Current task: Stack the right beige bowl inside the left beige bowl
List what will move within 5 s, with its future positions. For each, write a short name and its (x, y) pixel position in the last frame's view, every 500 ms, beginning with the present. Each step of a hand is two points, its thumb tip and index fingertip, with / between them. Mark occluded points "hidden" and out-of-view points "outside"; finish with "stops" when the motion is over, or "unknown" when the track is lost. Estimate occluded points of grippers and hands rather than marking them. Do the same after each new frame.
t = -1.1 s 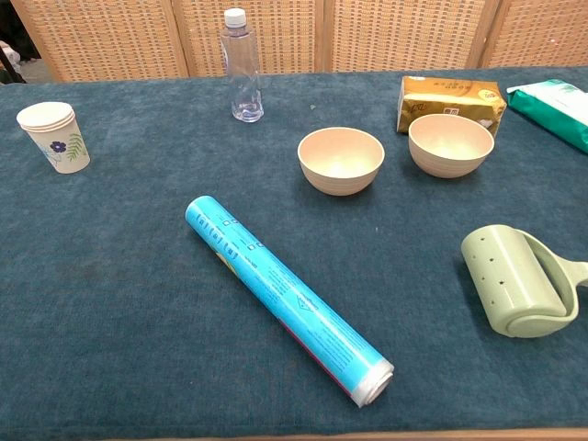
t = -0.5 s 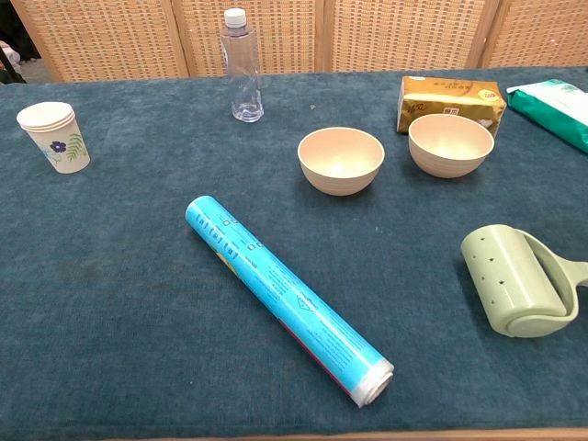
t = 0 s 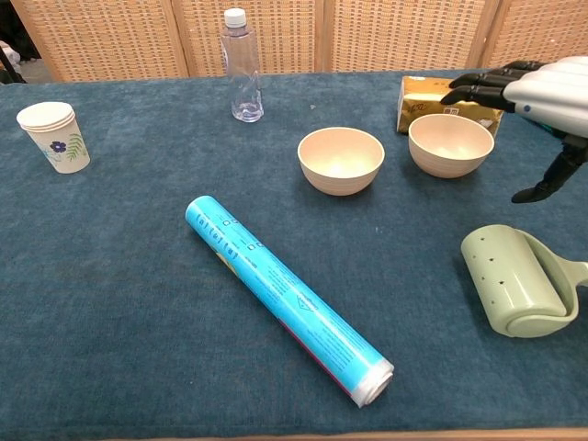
beige bowl: (450, 146) (450, 146) (450, 146) (450, 144) (437, 130) (383, 116) (330, 124) (333, 136) (337, 148) (340, 154) (341, 155)
five-fingered robot hand: (514, 199)/(442, 102) (490, 193)/(434, 111) (479, 180)/(452, 145) (474, 164)/(471, 153) (462, 150)/(457, 139) (410, 139)/(404, 128) (358, 146)/(352, 136) (362, 153)/(354, 144) (373, 157)/(352, 135) (386, 159)/(337, 106) (395, 197)/(336, 144)

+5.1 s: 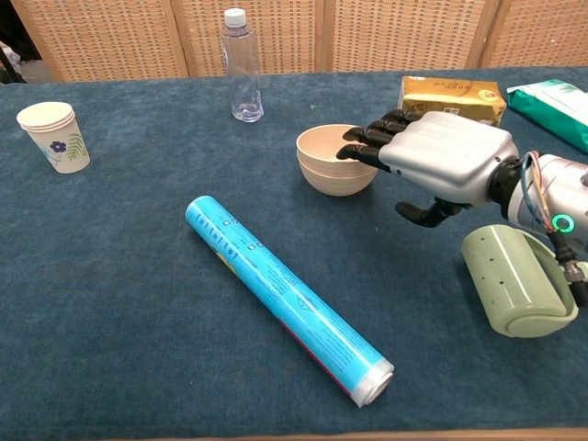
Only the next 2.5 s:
five-fingered robot hand: (397, 207)/(337, 155) (399, 210)/(339, 158) (399, 214)/(337, 162) (411, 177)/(350, 117) (434, 132)/(371, 59) outside

